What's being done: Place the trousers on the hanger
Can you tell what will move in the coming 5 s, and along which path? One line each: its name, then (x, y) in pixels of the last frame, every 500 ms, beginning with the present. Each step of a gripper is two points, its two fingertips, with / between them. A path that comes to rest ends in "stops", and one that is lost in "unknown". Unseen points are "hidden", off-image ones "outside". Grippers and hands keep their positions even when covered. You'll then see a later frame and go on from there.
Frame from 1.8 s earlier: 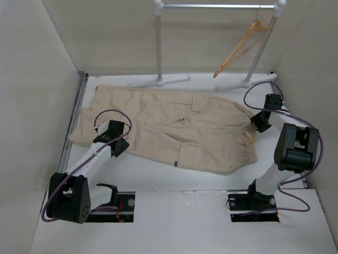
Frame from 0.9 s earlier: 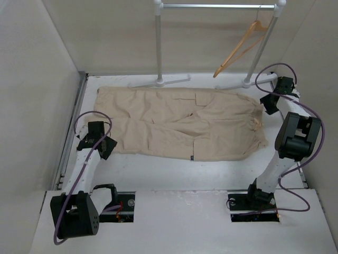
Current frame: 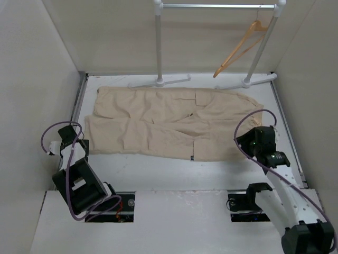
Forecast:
beige trousers: (175, 123) (175, 123) (174, 125) (174, 123) (175, 115) (178, 108) (178, 108) (177, 108) (178, 107) (174, 113) (172, 125)
robot's left gripper: (85, 157)/(86, 148) (86, 152)/(86, 147) (83, 152)/(84, 151) (67, 140)/(68, 139) (77, 99)/(77, 98) (88, 80)/(88, 80) (92, 97)/(98, 89) (98, 119)/(102, 108) (101, 111)/(102, 103) (96, 116)/(96, 115) (81, 143)/(83, 135)
robot's right gripper: (235, 139)/(241, 147) (251, 148)/(254, 155) (252, 150)/(252, 150) (249, 147)/(249, 147) (255, 122)/(255, 122) (252, 90)/(252, 90) (250, 88)/(256, 97) (237, 118)/(242, 124) (250, 121)/(253, 130) (252, 126)/(252, 126) (252, 139)/(254, 144)

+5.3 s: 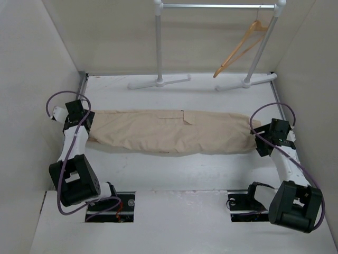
beige trousers: (172, 132) (172, 131) (173, 131) (173, 131) (170, 130) (177, 130) (189, 131) (169, 128) (144, 130) (134, 132) (134, 132)
robot's left gripper: (84, 130)/(89, 117) (95, 124)/(102, 113) (65, 143)/(67, 127) (97, 130)/(98, 127) (83, 138)/(83, 133) (108, 108)/(110, 102) (145, 103)/(149, 99) (89, 105)/(93, 99) (69, 116)/(72, 108) (87, 117)/(91, 109) (103, 130)/(107, 123)
robot's right gripper: (252, 134)/(257, 147) (254, 135)/(257, 147) (253, 134)/(256, 148) (253, 135)/(254, 142) (253, 129)/(255, 139) (262, 132)/(262, 133) (262, 109)/(263, 110) (189, 95)/(190, 95) (99, 102)/(112, 105) (132, 102)/(135, 102) (203, 90)/(203, 90)

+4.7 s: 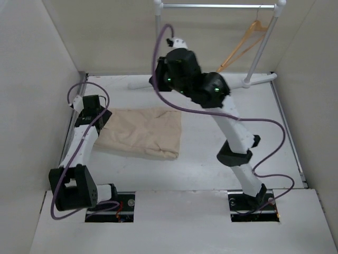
wooden hanger: (244, 46) (244, 46) (244, 46) (244, 46) (244, 46) (244, 46) (244, 46) (244, 46) (244, 46) (242, 41) (240, 36)
robot's left gripper: (102, 121)/(106, 114) (104, 133)/(107, 127) (145, 110)/(149, 107) (145, 125)/(149, 121) (158, 107)/(160, 105) (165, 113)/(167, 111) (164, 97)/(169, 94) (163, 99)/(164, 98) (160, 103)/(163, 102) (160, 103)/(163, 103) (158, 104)/(166, 102)
robot's right gripper: (149, 81)/(149, 81) (198, 106)/(199, 106) (171, 136)/(171, 136) (174, 156)/(174, 156) (172, 139)/(172, 139) (177, 148)/(181, 150) (214, 81)/(215, 82) (230, 49)/(239, 54) (224, 52)/(232, 57) (218, 61)/(221, 62) (218, 54)/(220, 55)

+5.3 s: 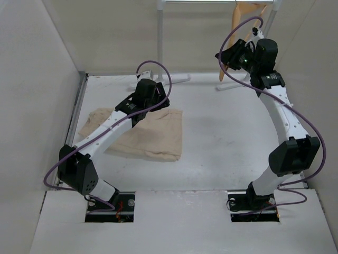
wooden hanger: (239, 33) (228, 60) (212, 89) (201, 106) (191, 121) (181, 135) (179, 134) (181, 134) (181, 136) (176, 134) (164, 133)
robot's left gripper: (158, 103)/(168, 100) (166, 92)/(179, 89) (191, 84)/(204, 82) (203, 95)/(206, 95) (191, 119)/(193, 118) (176, 127)/(178, 127) (173, 128)/(175, 127) (178, 129)/(180, 128) (175, 130)/(177, 130) (173, 129)/(174, 128) (154, 127)/(156, 126)
robot's right gripper: (216, 55)/(218, 56) (208, 79)/(210, 80) (196, 110)/(197, 111) (192, 127)/(194, 128) (203, 129)/(205, 130) (185, 132)/(187, 133) (178, 132)/(183, 134) (181, 129)/(189, 131) (175, 133)/(183, 134) (178, 131)/(178, 131) (202, 115)/(202, 116)

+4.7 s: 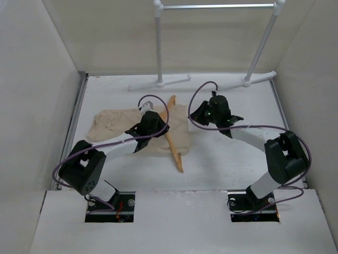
beige trousers: (142, 131) (127, 132) (123, 132) (147, 135) (157, 129) (160, 118) (171, 103) (180, 104) (185, 103) (194, 94) (212, 83)
wooden hanger: (171, 133) (158, 133) (154, 133) (151, 134) (152, 123) (154, 107) (162, 88) (173, 87) (184, 84) (200, 68) (219, 49)
robot's left gripper: (166, 127)/(168, 126) (148, 127)/(150, 126) (150, 127)/(152, 127) (146, 128)/(148, 127) (145, 128)/(147, 127) (148, 114)/(150, 114) (161, 78)/(163, 78) (176, 79)/(178, 79) (170, 72)/(188, 68) (143, 69)/(163, 62) (133, 115)/(151, 107)
robot's right gripper: (189, 117)/(189, 117) (185, 121)/(193, 125) (167, 139)/(167, 139) (195, 127)/(195, 127) (202, 138)/(202, 138) (197, 128)/(206, 133) (179, 98)/(188, 96) (162, 110)/(166, 109) (167, 101)/(169, 102) (181, 77)/(182, 78) (207, 49)/(208, 51)

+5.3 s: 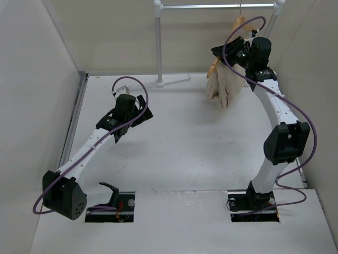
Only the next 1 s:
robot's right gripper: (212, 49)/(213, 51) (214, 51)/(215, 53) (214, 48)/(218, 57)

